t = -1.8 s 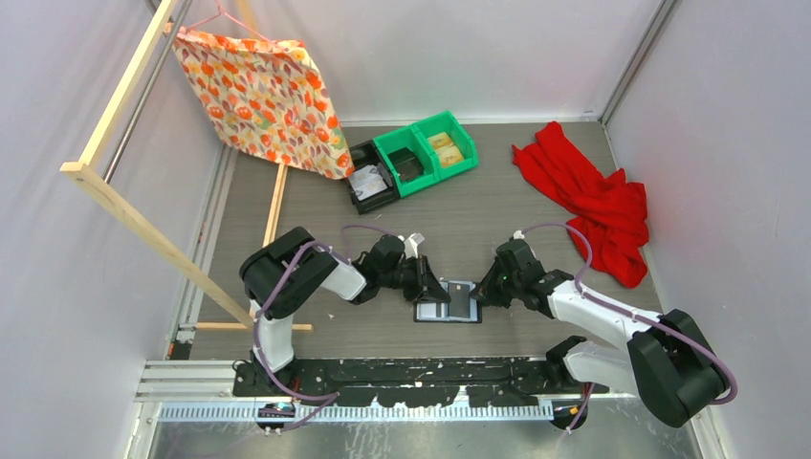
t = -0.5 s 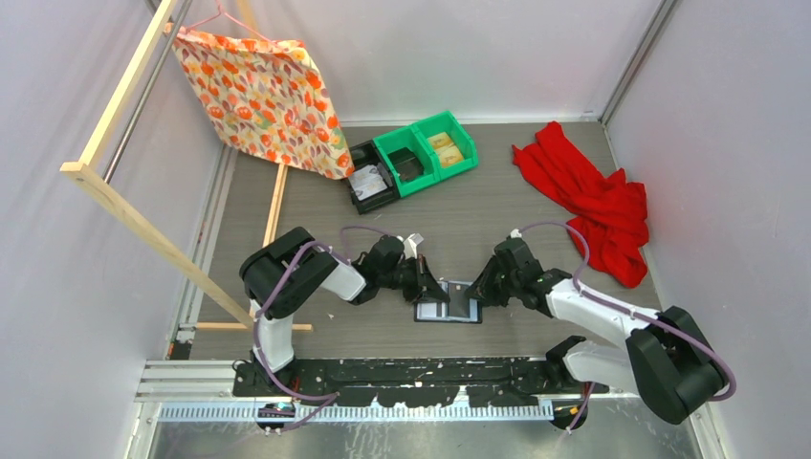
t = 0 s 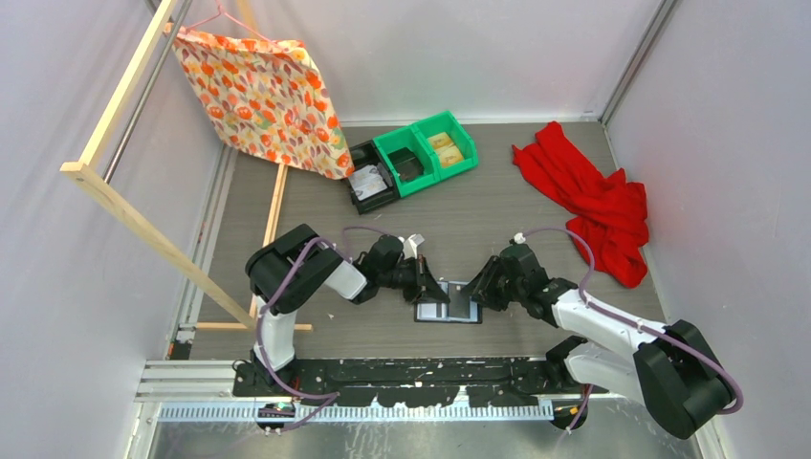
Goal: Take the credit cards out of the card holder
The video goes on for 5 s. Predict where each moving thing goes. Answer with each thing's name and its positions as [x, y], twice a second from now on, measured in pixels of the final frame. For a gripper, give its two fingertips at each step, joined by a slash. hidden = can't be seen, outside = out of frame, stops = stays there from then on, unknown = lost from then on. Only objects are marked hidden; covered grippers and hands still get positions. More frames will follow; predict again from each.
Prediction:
black credit card: [460, 301] [460, 301] [458, 301] [452, 301] [447, 301] [446, 301] [446, 301] [444, 299] [431, 281] [425, 208] [425, 164]
robot's left gripper: [449, 299]/[449, 299] [449, 298]/[449, 298] [447, 298]/[447, 297] [443, 299]/[444, 298] [438, 298]/[438, 298] [435, 300]/[437, 299] [439, 300]/[444, 296] [442, 298]/[442, 298] [425, 288]/[426, 288] [421, 202]/[422, 202] [422, 161]/[423, 161]

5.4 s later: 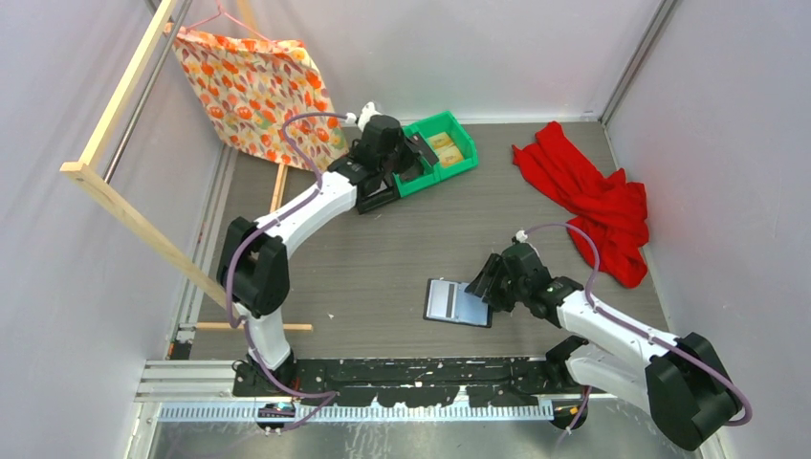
black credit card: [424, 150] [435, 133] [417, 137] [407, 190] [414, 222] [419, 228] [419, 228] [421, 229] [433, 212] [413, 160] [408, 162]
robot's left gripper: [423, 151]/[424, 151] [433, 136]/[433, 136] [417, 141]/[417, 141] [398, 165]/[398, 165] [410, 227]/[410, 227] [414, 227]/[415, 227] [415, 226]/[415, 226] [412, 228]/[414, 226] [370, 220]/[379, 218] [321, 245]/[335, 241] [308, 251]/[323, 247]
robot's right gripper: [468, 290]/[484, 298] [467, 290]/[483, 298] [469, 292]/[486, 299] [469, 243]/[496, 255] [442, 214]/[452, 231] [427, 224]/[430, 231] [426, 222]/[425, 226] [428, 225]/[428, 225] [442, 208]/[442, 209] [419, 154]/[419, 154] [412, 153]/[412, 153]

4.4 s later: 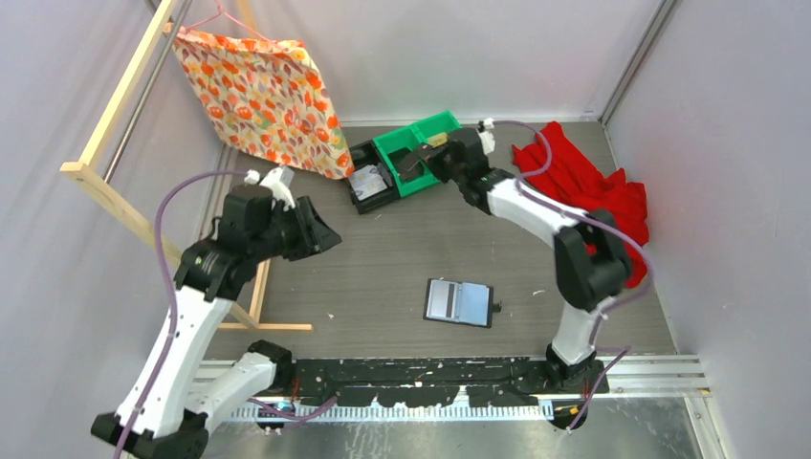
robot's left gripper: [326, 240]/[340, 236] [310, 251]/[325, 247] [309, 253]/[324, 249] [336, 261]/[349, 258] [401, 285]/[412, 283] [438, 291]/[449, 289] [439, 292]/[450, 291] [430, 300]/[442, 300] [434, 303]/[445, 304] [428, 303]/[440, 305] [437, 304]/[448, 305]
robot's right gripper: [423, 155]/[423, 155] [414, 155]/[414, 155] [400, 150]/[408, 161] [425, 154]/[435, 166] [490, 259]/[500, 264] [490, 285]/[495, 288] [487, 297]/[491, 299] stops

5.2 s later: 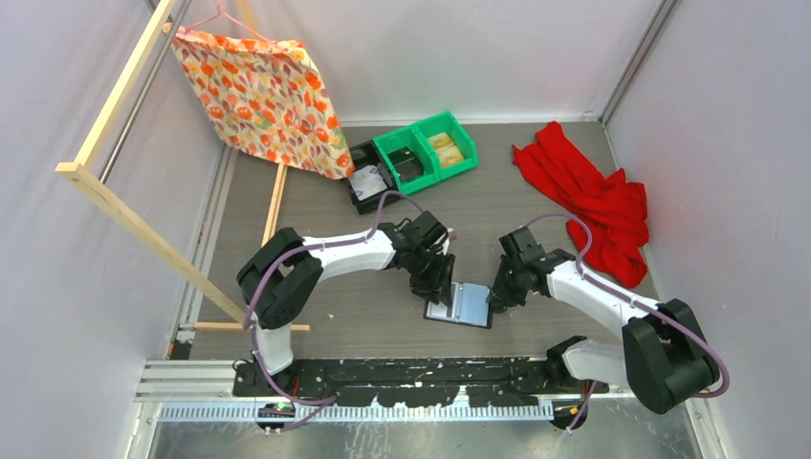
silver credit card with black stripe: [442, 299] [443, 299] [446, 300] [454, 304] stops
robot's right gripper: [488, 300]/[492, 302] [488, 300]/[492, 302] [489, 300]/[492, 302] [489, 300]/[493, 301] [491, 300]/[495, 302] [488, 289]/[496, 293] [477, 287]/[487, 292] [466, 300]/[474, 307] [463, 298]/[468, 303] stops

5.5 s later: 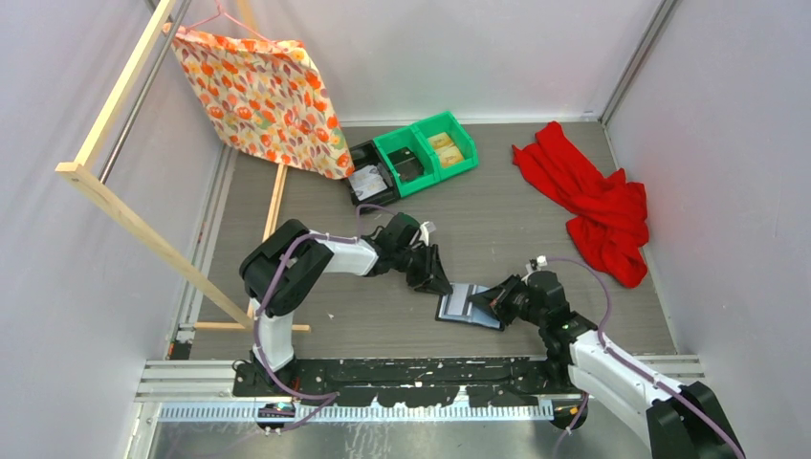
black card holder: [471, 306] [472, 306] [473, 307] [473, 307] [474, 308] [472, 307] [464, 304] [446, 295] stops
silver credit card with black stripe: [460, 302] [461, 302] [462, 302] [464, 303] [466, 304] [462, 303] [452, 299] [433, 291] stops
robot's left gripper: [445, 293]/[451, 290] [441, 292]/[447, 290] [449, 298]/[456, 296] [453, 300]/[459, 298] [450, 299]/[456, 297] [447, 298]/[453, 296] [438, 293]/[444, 291] [417, 285]/[424, 284] [415, 285]/[421, 283] [415, 285]/[419, 284] [414, 285]/[415, 285]
robot's right gripper: [470, 298]/[470, 298] [473, 301]/[473, 301] [473, 302]/[473, 303] [472, 302]/[472, 302] [477, 304]/[477, 304] [477, 303]/[479, 305] [477, 305]/[479, 308] [465, 287]/[468, 292] [437, 288]/[442, 292] stops

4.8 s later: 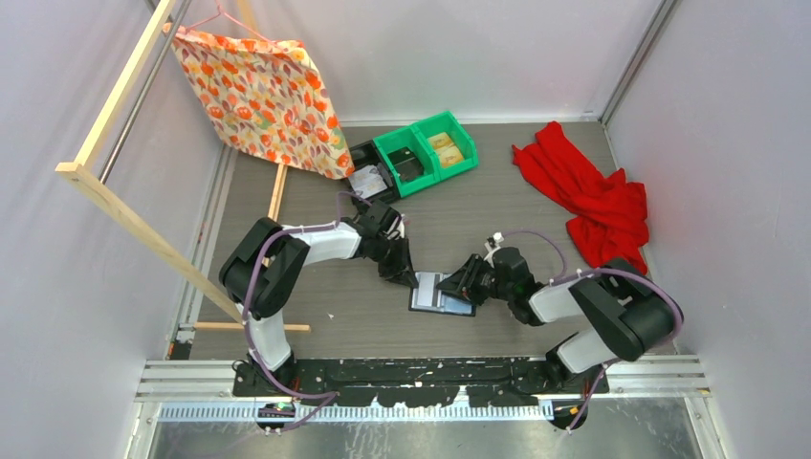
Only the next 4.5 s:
silver credit card with black stripe: [430, 290] [427, 289] [428, 289] [428, 289] [428, 289] [428, 289] [432, 289] [442, 289] [449, 282] [451, 238]
robot's right gripper: [437, 285]/[442, 290] [439, 287]/[439, 287] [445, 289]/[445, 289] [444, 289]/[448, 293] [439, 288]/[443, 293] [437, 287]/[438, 289] [443, 286]/[443, 287] [452, 288]/[452, 288] [459, 286]/[459, 286] [462, 250]/[463, 250]

